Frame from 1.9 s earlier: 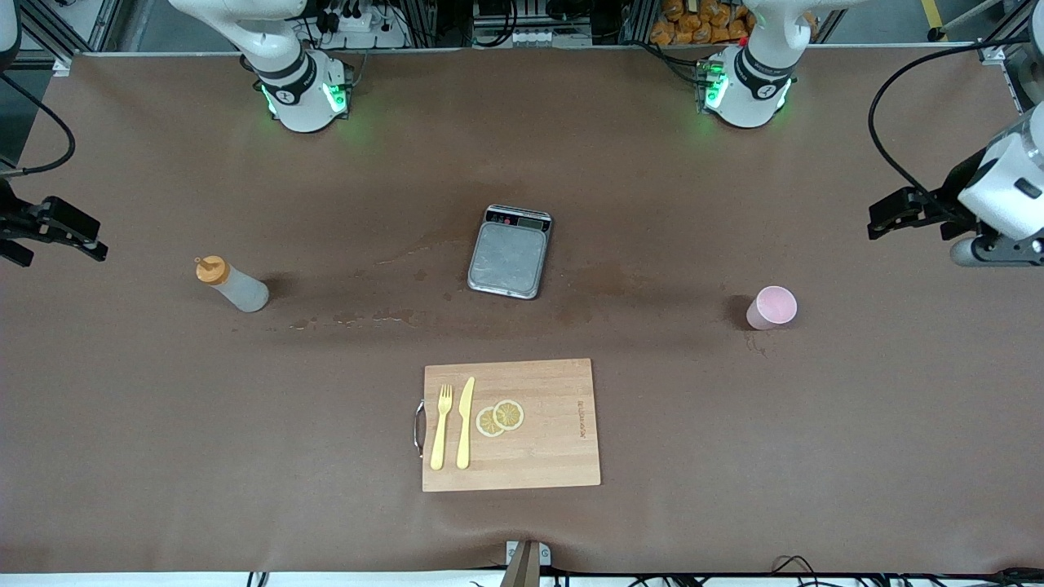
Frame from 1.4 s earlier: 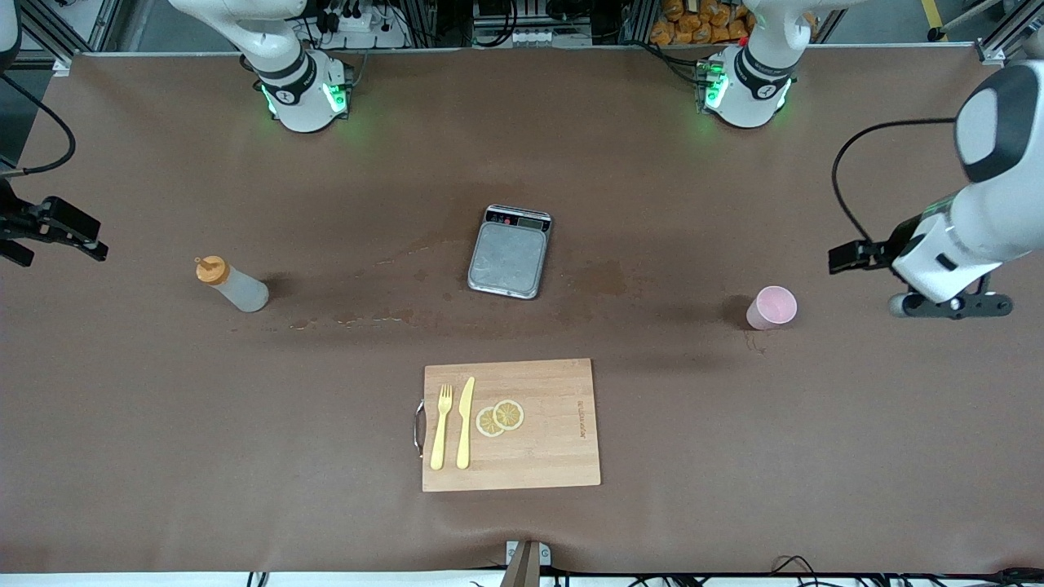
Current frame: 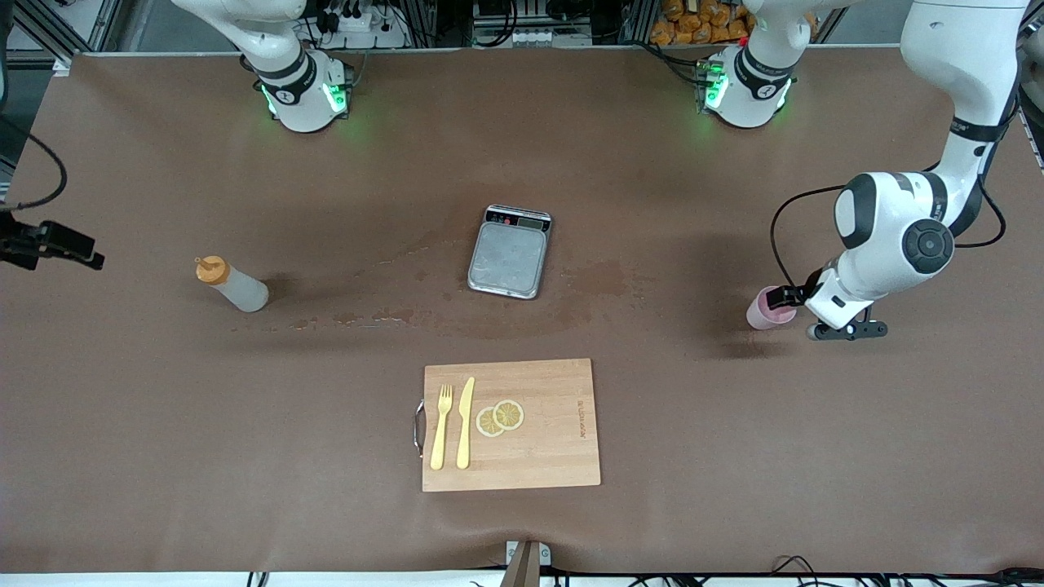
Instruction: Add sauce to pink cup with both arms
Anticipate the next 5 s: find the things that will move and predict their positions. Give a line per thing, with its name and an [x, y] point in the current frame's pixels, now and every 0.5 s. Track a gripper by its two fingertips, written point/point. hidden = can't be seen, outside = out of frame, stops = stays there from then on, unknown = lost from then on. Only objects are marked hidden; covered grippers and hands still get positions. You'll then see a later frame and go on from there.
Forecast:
pink cup: [772, 308] [771, 308] [764, 305] [718, 307] [633, 288] [563, 266] [525, 251] hidden hidden [506, 255] [506, 258]
robot's left gripper: [773, 306]/[813, 304] [776, 303]/[795, 302] [782, 306]/[784, 306] [735, 306]/[737, 306] [641, 283]/[643, 282] [577, 262]/[579, 261] [533, 240]/[535, 240] [518, 229]/[519, 229] [518, 246]/[520, 245] [516, 254]/[528, 250] [517, 269]/[559, 254]
robot's right gripper: [39, 264]/[100, 264] [58, 292]/[107, 298] [91, 278]/[124, 297] [153, 276]/[174, 303] [196, 272]/[210, 304] [209, 266]/[221, 302] [220, 265]/[233, 300] [231, 264]/[240, 292] [230, 261]/[241, 295] [237, 265]/[245, 285] [239, 266]/[246, 281]

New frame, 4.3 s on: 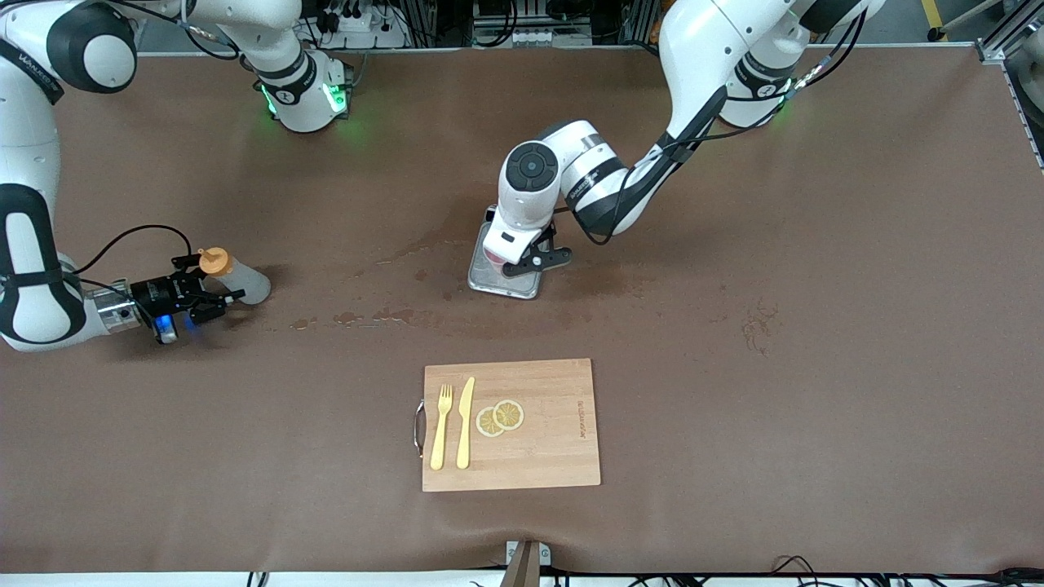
sauce bottle with orange cap: [237, 277] [239, 273] [248, 279] [276, 277] [336, 258] [373, 247] [399, 236] hidden hidden hidden hidden
robot's left gripper: [518, 249]/[520, 248] [509, 262]/[538, 254] [543, 273]/[589, 254] [672, 310]/[724, 293] [787, 288]/[847, 276] [846, 249]/[911, 240] [890, 234]/[959, 233] stops
robot's right gripper: [232, 261]/[243, 292] [240, 265]/[246, 280] [246, 269]/[254, 286] [275, 262]/[285, 280] [334, 244]/[341, 262] [366, 231]/[369, 248] [385, 220]/[385, 237] [392, 208]/[390, 225] [397, 207]/[395, 224] [388, 206]/[385, 223] [373, 197]/[370, 214]

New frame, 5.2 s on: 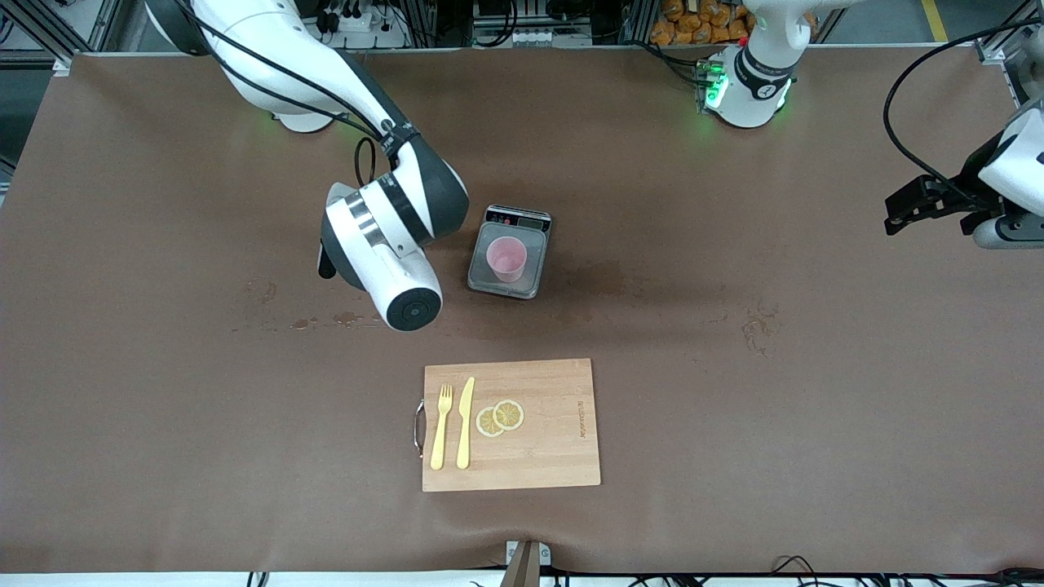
sauce bottle with orange cap: hidden hidden [370, 225] [352, 230] [305, 243] [269, 259] [227, 275] [226, 283] [233, 289] stops
robot's left gripper: [890, 230]/[960, 228] [892, 229]/[962, 228] [889, 227]/[958, 226] [885, 227]/[954, 226] [881, 227]/[950, 227] [876, 229]/[944, 229] [869, 230]/[936, 231] [866, 229]/[933, 231] stops
robot's right gripper: [372, 198]/[369, 215] [372, 201]/[369, 218] [354, 209]/[355, 226] [336, 215]/[340, 233] [298, 230]/[307, 248] [259, 247]/[271, 263] [217, 266]/[228, 280] [227, 279]/[237, 292] [232, 283]/[241, 296] [221, 279]/[241, 308] [182, 273]/[206, 305]

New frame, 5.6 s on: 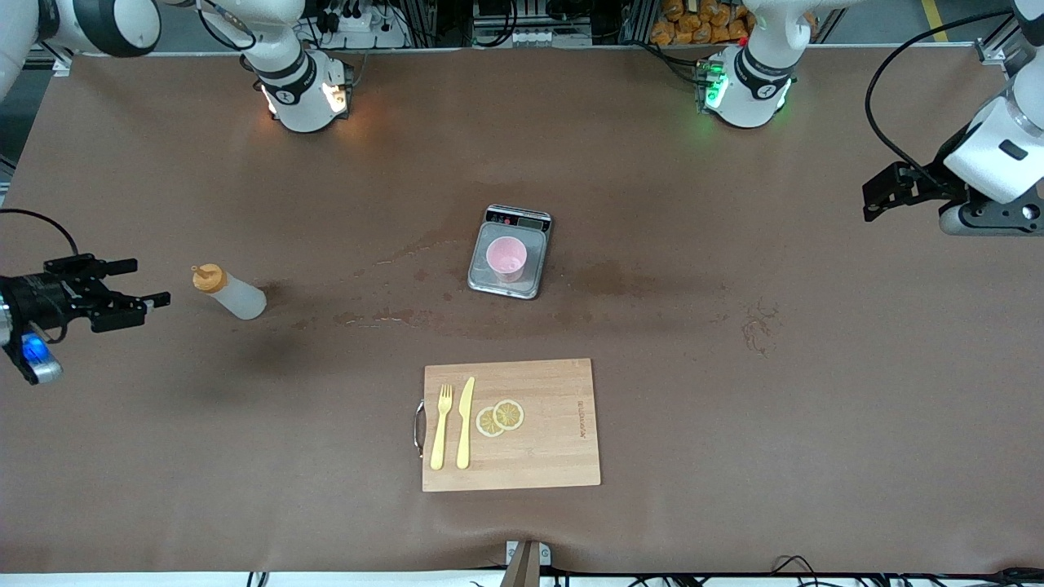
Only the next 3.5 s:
robot's left gripper: [869, 217]/[938, 217] [862, 207]/[930, 208] [855, 207]/[922, 209] [850, 207]/[917, 208] [852, 206]/[919, 207] [884, 202]/[954, 201] [876, 200]/[944, 201] [885, 205]/[954, 205]
robot's right gripper: [139, 265]/[170, 296] [134, 272]/[185, 298] [94, 251]/[152, 268] [128, 241]/[182, 249] [107, 253]/[165, 262] [92, 277]/[152, 288] stops

